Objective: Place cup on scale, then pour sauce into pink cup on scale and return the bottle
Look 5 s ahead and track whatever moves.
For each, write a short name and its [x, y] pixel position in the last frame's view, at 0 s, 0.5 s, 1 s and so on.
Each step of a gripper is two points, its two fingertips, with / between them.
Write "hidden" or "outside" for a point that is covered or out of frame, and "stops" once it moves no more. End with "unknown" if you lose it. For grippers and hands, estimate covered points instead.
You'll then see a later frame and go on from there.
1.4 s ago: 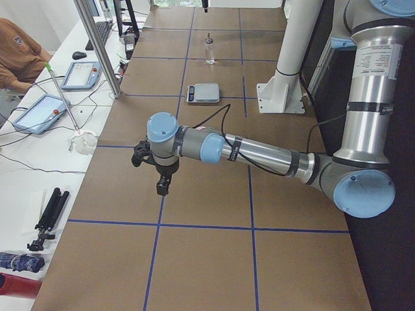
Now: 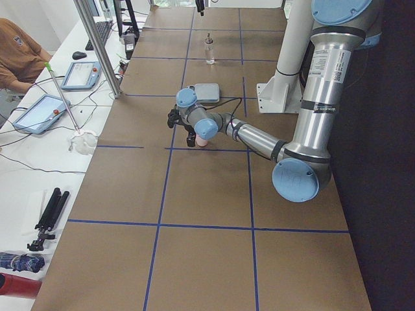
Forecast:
pink cup: [202, 137] [202, 135] [202, 133] [202, 125] [203, 108] [203, 92] [204, 85] stops
robot's left gripper: [194, 146]/[198, 130] [199, 146]/[203, 132] [203, 142]/[204, 138] [196, 123]/[196, 123] [199, 92]/[198, 92] [206, 87]/[206, 87] [205, 88]/[205, 87] [207, 88]/[207, 85] [207, 76]/[206, 70] [198, 75]/[197, 67] [192, 78]/[191, 71]
robot's right gripper: [203, 16]/[200, 13] [203, 17]/[200, 13] [203, 17]/[200, 14] [203, 17]/[200, 14] [203, 17]/[200, 13] [203, 17]/[200, 13] [203, 17]/[200, 13] [203, 17]/[200, 13] [203, 20]/[199, 17] [210, 33]/[206, 30] [221, 45]/[218, 42]

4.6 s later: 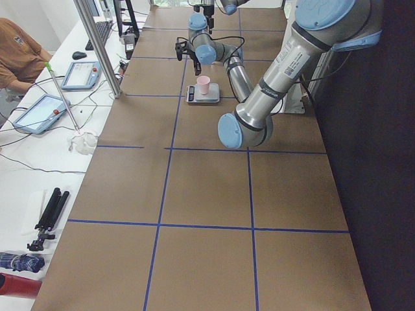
robot's left gripper: [197, 76]/[196, 68] [191, 79]/[189, 71] [183, 89]/[182, 81] [179, 96]/[179, 88] [174, 99]/[175, 91] [174, 100]/[174, 92] stops
robot's right gripper: [212, 35]/[208, 32] [223, 47]/[220, 44] [222, 55]/[220, 50] [218, 55]/[217, 49] [217, 55]/[216, 48] [214, 57]/[214, 50] [213, 58]/[213, 51] [212, 57]/[212, 50] [210, 59]/[210, 51] stops

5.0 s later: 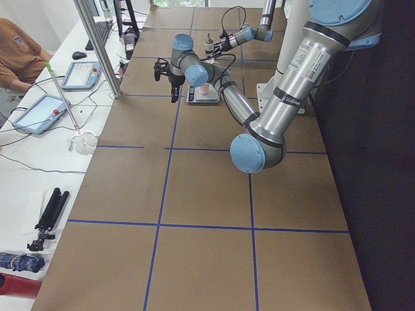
clear glass sauce bottle: [209, 51] [208, 49] [208, 47] [206, 49] [206, 51] [206, 53] [204, 56] [202, 58] stops
robot's left gripper: [174, 102]/[174, 95] [173, 103]/[173, 95] [172, 102]/[173, 95] [172, 101]/[173, 93] [172, 101]/[173, 94] [172, 104]/[174, 97] [169, 123]/[173, 115] [166, 139]/[173, 125] [167, 145]/[174, 130] stops
robot's right gripper: [208, 57]/[209, 51] [207, 56]/[207, 51] [205, 54]/[206, 49] [203, 56]/[203, 50] [203, 56]/[202, 50] [204, 62]/[202, 55] [202, 66]/[199, 57] [200, 64]/[197, 54] stops

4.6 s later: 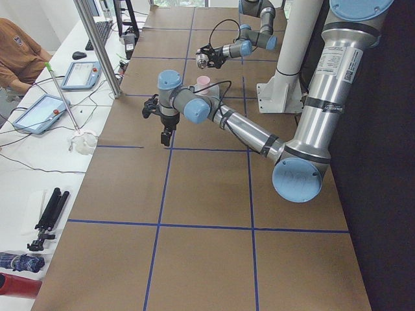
clear glass sauce bottle: [202, 60] [201, 60] [200, 59] [199, 57] [198, 55] [198, 54] [197, 53] [198, 52] [199, 51] stops
robot's right gripper: [201, 63]/[196, 54] [199, 61]/[195, 53] [198, 58]/[194, 51] [197, 56]/[193, 50] [197, 54]/[192, 49] [197, 53]/[192, 48] [196, 52]/[192, 47] [196, 49]/[192, 44] [196, 50]/[193, 43] [199, 54]/[196, 45] [202, 60]/[200, 49]

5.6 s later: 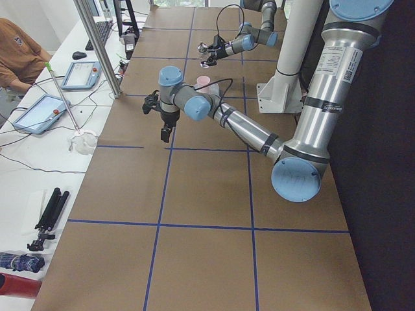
robot's right gripper: [202, 63]/[202, 54] [202, 59]/[204, 54] [202, 57]/[204, 52] [202, 56]/[204, 52] [202, 56]/[204, 51] [202, 56]/[204, 51] [203, 57]/[206, 51] [203, 57]/[206, 50] [207, 55]/[209, 48] [213, 55]/[214, 48] [219, 50]/[220, 43]

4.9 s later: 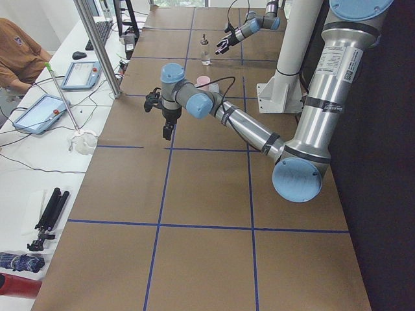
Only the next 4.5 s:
robot's left gripper: [168, 140]/[174, 125] [169, 142]/[175, 127] [166, 147]/[172, 131] [164, 170]/[172, 152] [156, 202]/[167, 183] [156, 204]/[166, 184] [157, 205]/[166, 185] [156, 205]/[167, 185] [161, 207]/[171, 186] [168, 213]/[176, 191]
robot's right gripper: [218, 52]/[219, 45] [222, 47]/[222, 41] [217, 43]/[218, 35] [210, 34]/[210, 27] [204, 19]/[204, 13] [208, 8]/[208, 3] [213, 4]/outside [214, 1]/outside [211, 3]/outside [209, 5]/outside

